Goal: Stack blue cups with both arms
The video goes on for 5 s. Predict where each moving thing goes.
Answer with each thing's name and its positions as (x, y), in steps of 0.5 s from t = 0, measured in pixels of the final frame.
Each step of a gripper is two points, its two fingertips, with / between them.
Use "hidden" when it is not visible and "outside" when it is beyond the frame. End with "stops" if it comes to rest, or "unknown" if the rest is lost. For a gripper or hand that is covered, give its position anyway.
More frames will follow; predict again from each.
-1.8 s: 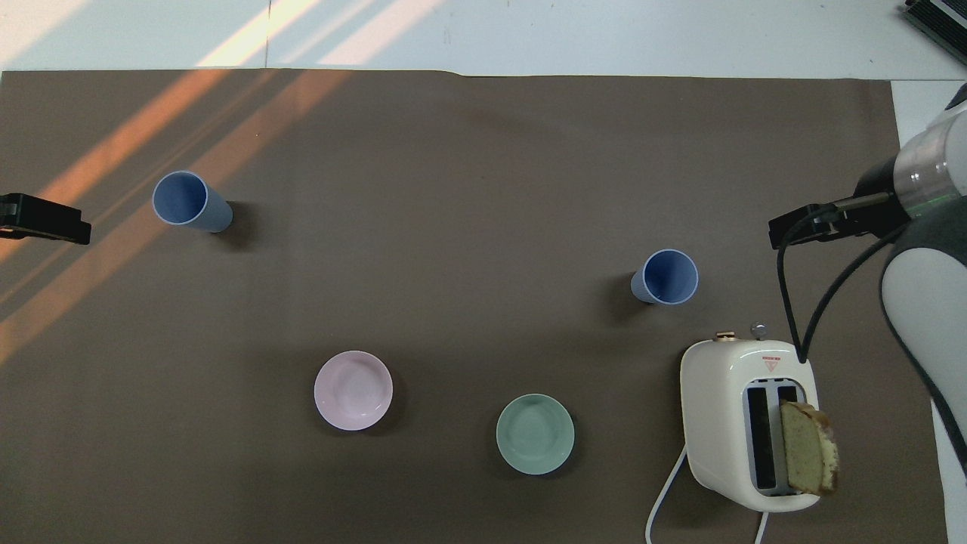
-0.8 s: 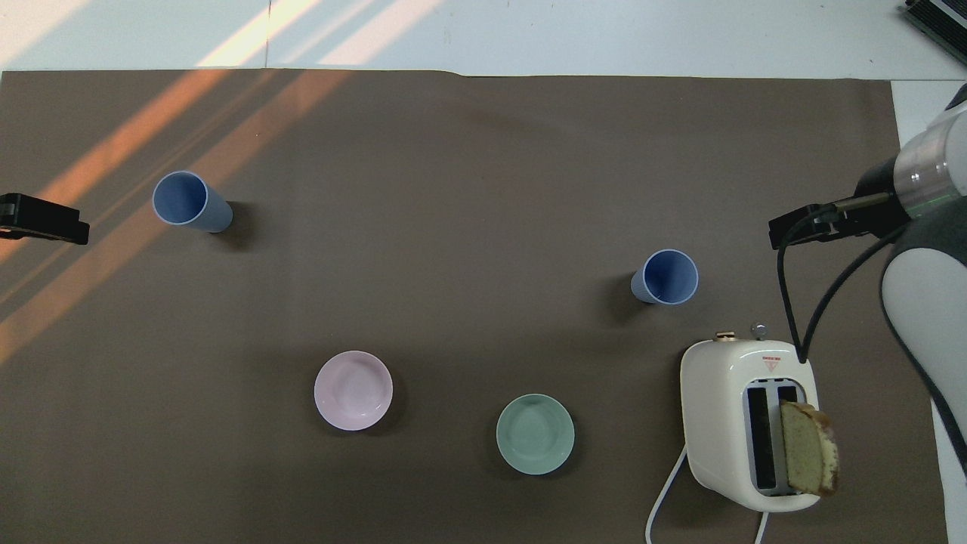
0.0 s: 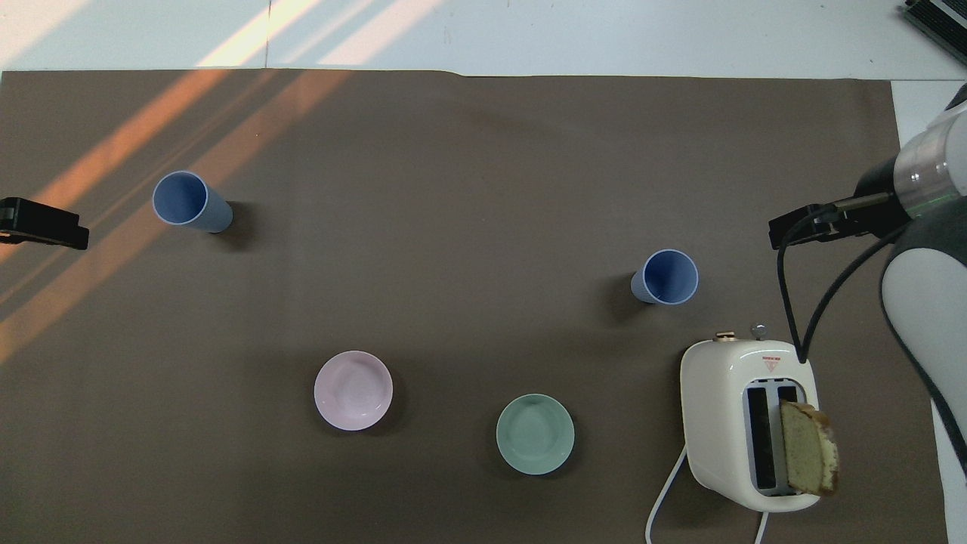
robot's left gripper: (76, 238)/outside (76, 238)/outside (75, 239)/outside (67, 239)/outside (67, 239)/outside (67, 240)/outside (36, 243)/outside (84, 211)/(5, 204) (144, 210)/(79, 203) (177, 214)/(119, 208) (186, 206)/(139, 201)

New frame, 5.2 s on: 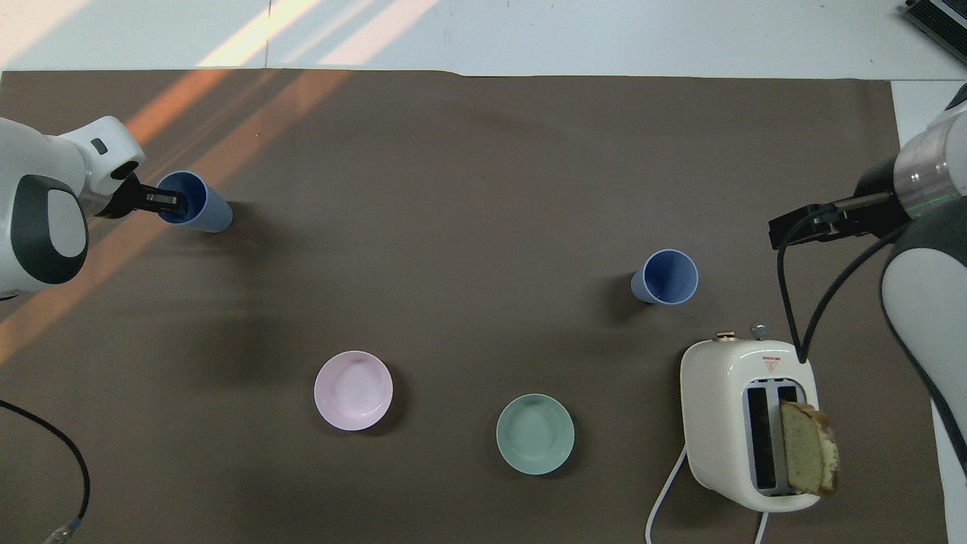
blue cup: (192, 202) (196, 205) (307, 218) (407, 256) (436, 267) stops
robot's left gripper: (182, 207)/(159, 204) (174, 204)/(172, 204) (283, 218)/(281, 218) (399, 257)/(397, 257) (427, 268)/(406, 268) (420, 251)/(362, 249) (253, 234)/(185, 227) (110, 226)/(28, 214) (96, 227)/(10, 213) stops
robot's right gripper: (852, 229)/(777, 240) (852, 229)/(777, 240) (852, 229)/(777, 240) (852, 229)/(777, 240) (852, 229)/(778, 240) (836, 223)/(764, 234) (761, 266)/(702, 277) (744, 282)/(688, 294) (728, 282)/(674, 293) (706, 288)/(687, 292) (681, 275)/(679, 276)

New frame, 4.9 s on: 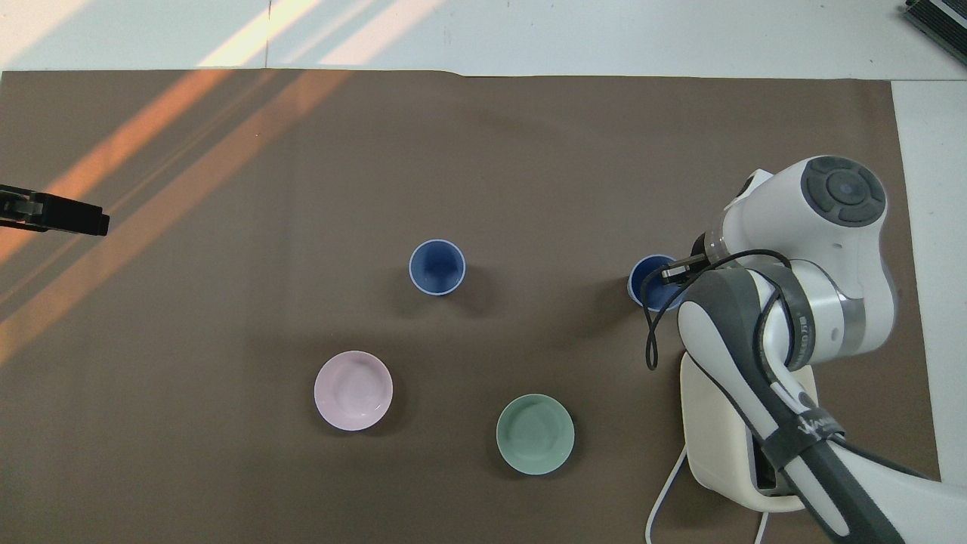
blue cup: (656, 283) (614, 240) (476, 240) (435, 267) stops
robot's left gripper: (97, 224)/(11, 213) (98, 227)/(12, 218) (99, 230)/(12, 227) stops
robot's right gripper: (683, 280)/(680, 280) (647, 242)/(644, 242) (522, 242)/(519, 241) (476, 267)/(473, 267) (467, 262)/(464, 261) (464, 265)/(461, 265) (494, 262)/(448, 257) (640, 228)/(570, 228) (821, 217)/(740, 222) (890, 227)/(812, 232) (861, 240)/(785, 242)

